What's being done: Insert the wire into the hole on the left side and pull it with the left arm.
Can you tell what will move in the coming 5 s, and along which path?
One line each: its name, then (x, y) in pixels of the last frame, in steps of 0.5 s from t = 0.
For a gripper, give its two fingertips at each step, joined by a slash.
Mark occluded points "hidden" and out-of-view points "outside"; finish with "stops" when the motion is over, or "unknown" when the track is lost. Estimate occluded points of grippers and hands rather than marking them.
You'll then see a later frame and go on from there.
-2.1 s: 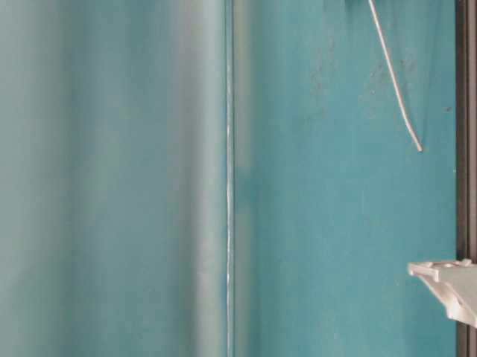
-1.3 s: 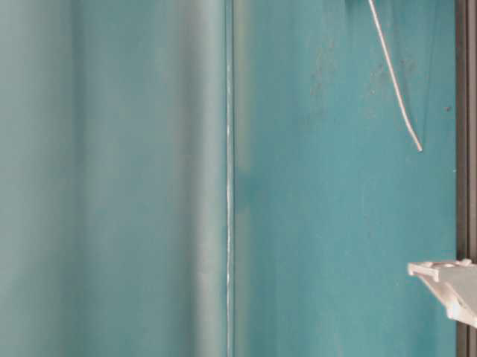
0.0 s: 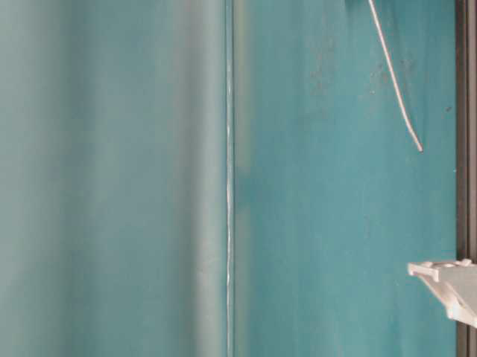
thin white wire: (394, 77) (394, 77) (394, 77) (394, 77) (394, 77) (394, 77) (391, 78) (386, 80) (383, 80) (309, 82) (273, 78)
right gripper: outside (234, 15)/(257, 0) (284, 50)/(313, 31) (321, 66)/(353, 52) (347, 78)/(385, 65) (357, 80)/(392, 69) (367, 80)/(391, 72) (377, 80)/(389, 76) (381, 80)/(387, 77) (306, 81)/(312, 79) (270, 73)/(276, 70)

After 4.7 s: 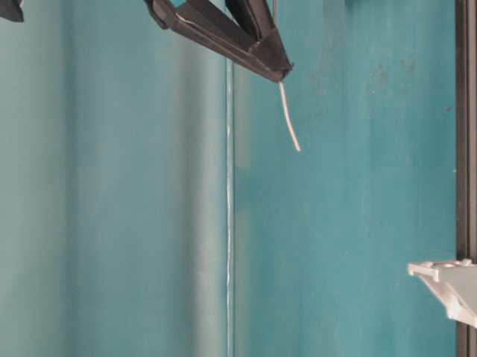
thin white wire: (281, 80) (268, 77) (265, 76) (298, 85) (345, 96) (399, 105) (424, 107) (427, 102) (428, 98) (439, 106) (448, 128)
right gripper: (278, 79)/(284, 76) (264, 68)/(271, 65) (261, 61)/(268, 58) (296, 66)/(304, 63) (344, 71)/(353, 68) (398, 77)/(408, 74) (424, 80)/(434, 77) (426, 74)/(437, 71) (428, 71)/(438, 68) (438, 79)/(449, 77) (447, 102)/(458, 99)

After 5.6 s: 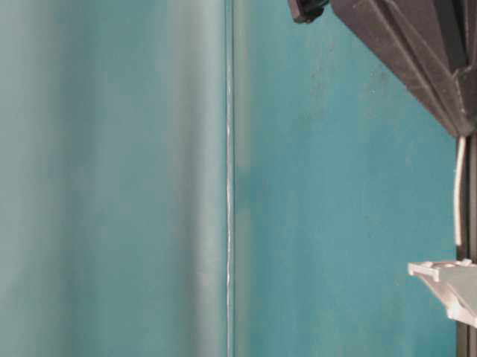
thin white wire: (460, 164) (452, 176) (450, 184) (446, 206) (448, 235) (450, 262) (447, 276) (447, 289) (447, 296) stops
right gripper: (458, 135)/(468, 133) (451, 147)/(462, 145) (450, 156)/(461, 154) (457, 181)/(468, 178) (458, 204)/(469, 201) (459, 225)/(469, 222) (455, 239)/(466, 236) (452, 252)/(463, 251) (449, 262)/(461, 260) stops
left gripper: outside outside outside outside outside outside outside outside (375, 355)/(466, 356) (389, 342)/(473, 356) (402, 332)/(476, 356)

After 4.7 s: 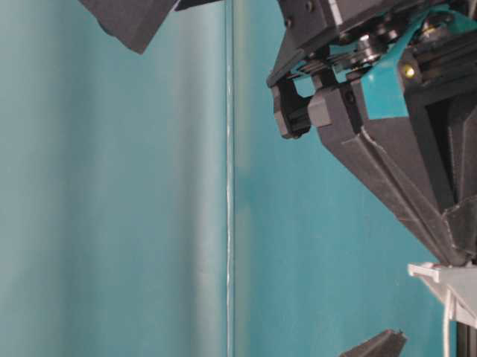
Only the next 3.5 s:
thin white wire: (448, 297) (448, 297) (447, 296) (450, 282) (453, 263) (453, 270) (451, 275) (450, 278)
right gripper: (448, 265)/(460, 263) (448, 265)/(460, 263) (448, 265)/(460, 263) (452, 265)/(467, 265) (457, 263)/(476, 268) stops
left gripper: (399, 334)/(476, 356) (414, 338)/(465, 355) (435, 349)/(446, 352) (438, 350)/(449, 353) outside outside outside outside

